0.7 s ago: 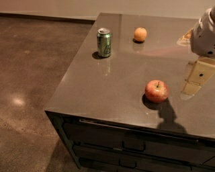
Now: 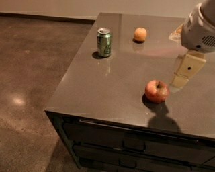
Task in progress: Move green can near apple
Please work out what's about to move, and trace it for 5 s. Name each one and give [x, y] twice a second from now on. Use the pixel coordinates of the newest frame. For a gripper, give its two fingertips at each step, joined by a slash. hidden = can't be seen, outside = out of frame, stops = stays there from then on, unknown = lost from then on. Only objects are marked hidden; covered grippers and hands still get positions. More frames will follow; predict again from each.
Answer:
green soda can: [104, 43] [104, 43] [104, 43] [104, 43] [104, 43] [104, 43] [105, 41] [106, 39] [110, 36] [117, 42] [126, 50]
robot gripper: [173, 90]/[171, 38] [137, 69]/[144, 32] [118, 57]/[129, 30] [107, 50]/[118, 28] [95, 43]/[107, 27] [95, 42]/[107, 29] [97, 40]/[105, 30] [100, 38]/[106, 30] [103, 36]/[110, 28] [110, 41]/[117, 33] [119, 49]/[125, 40]

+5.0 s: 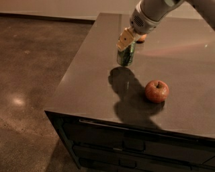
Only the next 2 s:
green soda can: [126, 50] [134, 55] [142, 60] [149, 64] [152, 68]
robot gripper: [119, 49]/[125, 40] [127, 54]/[133, 45] [134, 58]/[141, 49] [141, 63]/[147, 53] [144, 67]/[150, 57]

